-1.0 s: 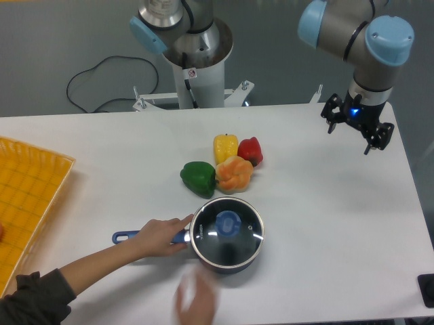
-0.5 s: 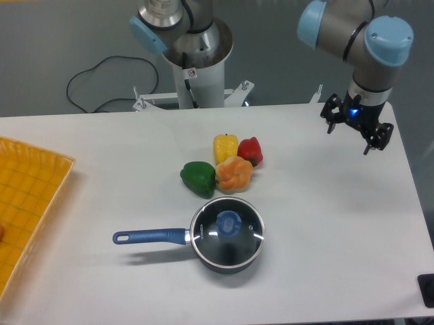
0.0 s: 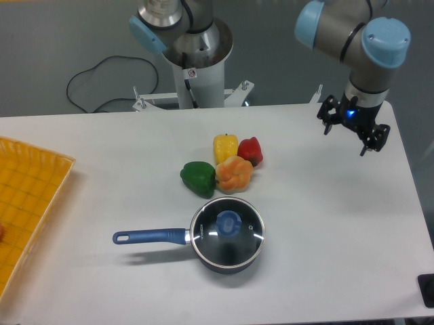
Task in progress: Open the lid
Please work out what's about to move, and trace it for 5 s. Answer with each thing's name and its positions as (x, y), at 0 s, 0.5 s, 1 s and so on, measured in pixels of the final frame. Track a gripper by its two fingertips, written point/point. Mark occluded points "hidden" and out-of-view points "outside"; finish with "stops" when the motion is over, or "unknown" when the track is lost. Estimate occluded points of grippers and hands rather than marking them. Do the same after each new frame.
gripper: (363, 151)/(330, 132) (356, 152)/(321, 135) (322, 163)/(288, 146) (288, 179)/(254, 162) (270, 188)/(233, 176) (257, 199)/(220, 189) (249, 212)/(212, 202) (246, 222)/(208, 212) (248, 226)/(211, 216) stops

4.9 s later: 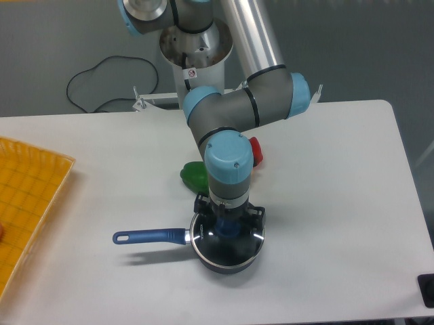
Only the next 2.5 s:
glass lid with blue knob: (227, 232) (226, 232) (226, 232) (225, 230) (228, 224) (231, 218)
gripper: (249, 229)/(212, 219) (244, 230)/(211, 221) (240, 230)/(213, 222) (238, 228)/(215, 222) (237, 222)/(215, 216) (250, 205)/(227, 198)

